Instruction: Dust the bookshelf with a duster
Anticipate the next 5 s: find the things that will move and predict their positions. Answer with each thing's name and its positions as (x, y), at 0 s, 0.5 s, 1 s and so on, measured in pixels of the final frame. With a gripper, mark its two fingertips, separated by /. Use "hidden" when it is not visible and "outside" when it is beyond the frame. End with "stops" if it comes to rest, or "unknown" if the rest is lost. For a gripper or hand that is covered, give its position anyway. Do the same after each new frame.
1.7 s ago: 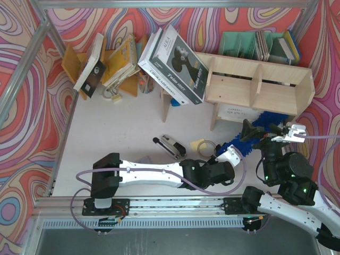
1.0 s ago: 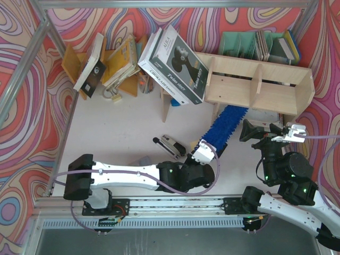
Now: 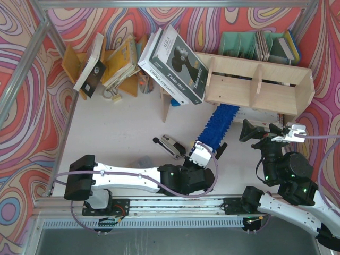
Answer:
blue microfiber duster: (215, 131) (215, 131) (214, 131) (215, 132) (213, 132) (210, 134) (213, 133) (211, 134) (219, 144) (228, 162) (227, 160)
robot's left gripper: (194, 164)/(199, 166) (193, 167)/(198, 170) (193, 160)/(198, 163) (191, 167)/(196, 170) (188, 161)/(193, 164) (185, 166)/(190, 169) (188, 165)/(193, 168) (184, 164)/(189, 168) (186, 172)/(190, 176) (195, 180)/(199, 185) (193, 180)/(196, 185)

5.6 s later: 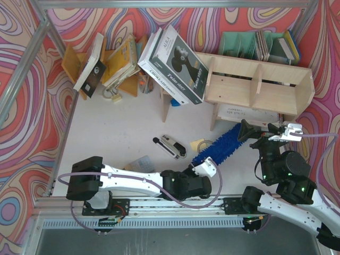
blue microfiber duster: (221, 149) (205, 144) (209, 143) (211, 144) (212, 145) (212, 145) (211, 145) (211, 144) (208, 143) (217, 144) (234, 148)
robot's left gripper: (189, 172)/(193, 176) (176, 171)/(180, 174) (179, 171)/(183, 175) (206, 171)/(209, 176) (196, 170)/(199, 174) (177, 169)/(181, 173) (196, 167)/(200, 171) (201, 168)/(204, 173) (176, 167)/(180, 171) (189, 166)/(193, 170) (207, 168)/(210, 172)

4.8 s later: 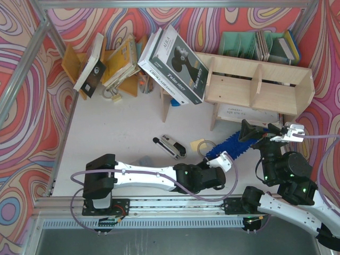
blue microfiber duster: (233, 147) (236, 150) (238, 153) (237, 156) (235, 160) (238, 152) (231, 149) (219, 146) (212, 145) (213, 148) (210, 147)
robot's left gripper: (202, 166)/(206, 171) (208, 171)/(211, 176) (207, 173)/(210, 178) (204, 175)/(206, 180) (202, 179)/(204, 184) (208, 171)/(211, 176) (202, 172)/(206, 175) (196, 174)/(200, 177) (190, 179)/(195, 181) (193, 181)/(197, 184) (189, 184)/(194, 187)

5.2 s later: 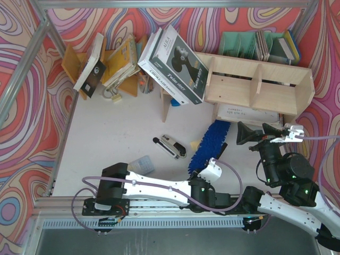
blue microfiber duster: (209, 147) (211, 153) (214, 162) (210, 166) (194, 160) (178, 153) (165, 138) (162, 128) (170, 126) (189, 131) (169, 126)
robot's left gripper: (188, 181)/(193, 184) (182, 182)/(186, 185) (184, 188)/(188, 191) (177, 199)/(181, 203) (162, 206)/(167, 210) (149, 202)/(155, 205) (146, 186)/(151, 188) (143, 171)/(149, 173) (152, 168)/(157, 170) (171, 171)/(176, 174) (152, 168)/(158, 170)
robot's right gripper: (241, 122)/(262, 123) (241, 122)/(262, 123) (239, 122)/(260, 122) (239, 121)/(261, 122) (237, 121)/(260, 122) (234, 120)/(257, 121) (232, 119)/(255, 120) (239, 120)/(262, 122) (242, 121)/(266, 124) stops

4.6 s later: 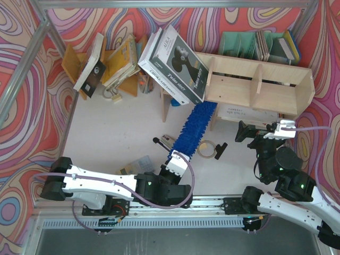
blue microfiber duster: (192, 132) (164, 125) (158, 125) (162, 129) (165, 131) (165, 131) (165, 130) (164, 129) (163, 128) (168, 128) (180, 129)
robot's left gripper: (171, 171)/(176, 174) (146, 167)/(152, 169) (138, 168)/(144, 170) (144, 178)/(149, 179) (145, 174)/(150, 176) (144, 176)/(149, 178) (147, 172)/(152, 174) (143, 170)/(148, 171) (145, 174)/(150, 175) (140, 164)/(146, 166) (156, 164)/(161, 166)

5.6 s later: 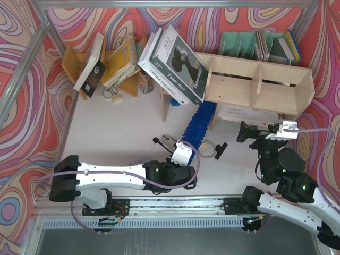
blue microfiber duster: (195, 131) (194, 130) (192, 130) (195, 133) (195, 130) (196, 132) (196, 133) (185, 130) (177, 132) (179, 139) (180, 146)
robot's left gripper: (174, 171)/(179, 174) (175, 174)/(180, 176) (172, 164)/(177, 166) (176, 175)/(180, 177) (172, 167)/(178, 170) (174, 168)/(179, 170) (175, 174)/(180, 177) (169, 163)/(175, 165) (155, 164)/(161, 166) (152, 174)/(157, 177) (149, 183)/(153, 187)

